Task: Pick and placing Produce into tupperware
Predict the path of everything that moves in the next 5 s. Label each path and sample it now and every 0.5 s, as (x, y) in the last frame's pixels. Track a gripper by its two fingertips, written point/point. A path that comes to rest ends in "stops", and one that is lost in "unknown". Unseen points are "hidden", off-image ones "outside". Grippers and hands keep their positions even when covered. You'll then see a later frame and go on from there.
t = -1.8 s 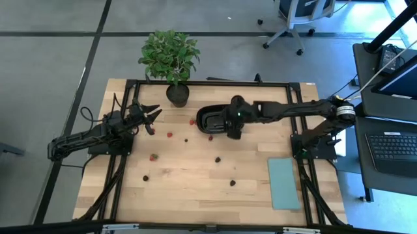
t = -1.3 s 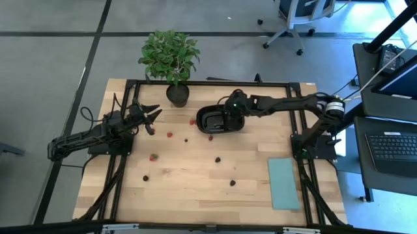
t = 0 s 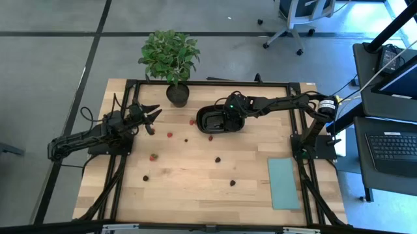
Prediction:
robot's right gripper: (228, 114)/(229, 113) (228, 115)/(229, 112) (229, 115)/(230, 111) (222, 140)/(221, 137) (219, 156)/(218, 152) (217, 164)/(214, 154) (219, 166)/(216, 157) (219, 164)/(217, 159) (218, 155)/(217, 150) (216, 131)/(216, 126) (213, 122)/(214, 117)

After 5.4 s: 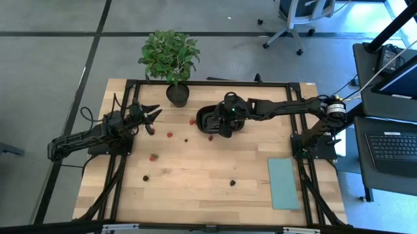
robot's right gripper: (214, 120)/(214, 116) (212, 120)/(213, 116) (214, 123)/(215, 119) (214, 118)/(215, 115) (215, 116)/(216, 112) (215, 117)/(216, 112) (219, 119)/(220, 114) (232, 151)/(231, 146) (237, 169)/(235, 161) (233, 184)/(229, 171) (232, 188)/(228, 175)

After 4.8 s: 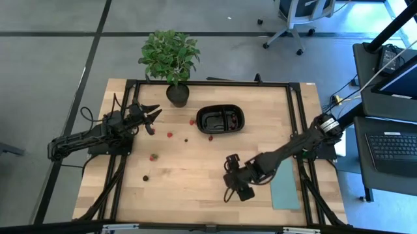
robot's right gripper: (232, 186)/(227, 173) (234, 190)/(229, 177) (234, 189)/(231, 178) (233, 187)/(231, 180) (232, 184)/(231, 180) (225, 164)/(224, 159) (216, 127)/(215, 123) (214, 122)/(213, 118) (215, 125)/(215, 121) stops

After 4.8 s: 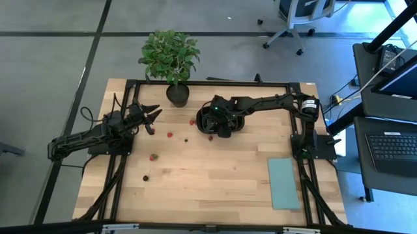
black divided container: (220, 119) (220, 119) (220, 119) (220, 119) (220, 119) (220, 119) (220, 114) (219, 107) stops
robot's right gripper: (215, 126)/(215, 121) (215, 123)/(215, 117) (224, 132)/(223, 126) (221, 134)/(220, 129) (221, 137)/(220, 131) (221, 137)/(220, 132) (221, 129)/(221, 124) (220, 121)/(219, 117) (214, 119)/(214, 114) (215, 121)/(214, 117) (211, 136)/(210, 131)

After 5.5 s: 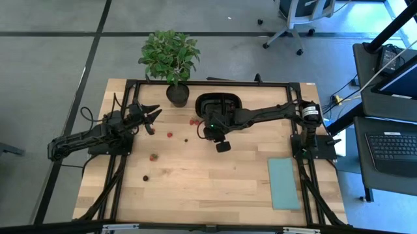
robot's right gripper: (211, 139)/(209, 134) (211, 141)/(208, 132) (212, 143)/(208, 134) (210, 144)/(206, 135) (211, 143)/(208, 136) (211, 142)/(209, 137) (213, 139)/(212, 137) (222, 116)/(221, 114) (229, 109)/(229, 107) stops

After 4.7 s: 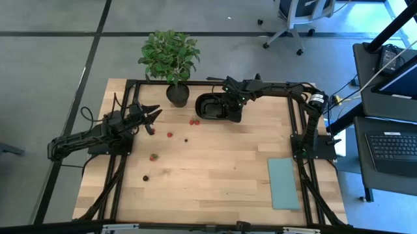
robot's left gripper: (160, 106)/(162, 110) (160, 106)/(162, 110) (160, 106)/(162, 110) (160, 105)/(162, 109) (160, 106)/(162, 109) (163, 110)/(165, 116) (163, 111)/(165, 119) (157, 114)/(162, 119) (152, 122)/(158, 128) (147, 127)/(153, 132) (145, 131)/(150, 136)
robot's right gripper: (230, 111)/(230, 109) (229, 112)/(230, 107) (230, 110)/(231, 104) (236, 108)/(237, 100) (239, 120)/(239, 112) (239, 125)/(239, 117) stops

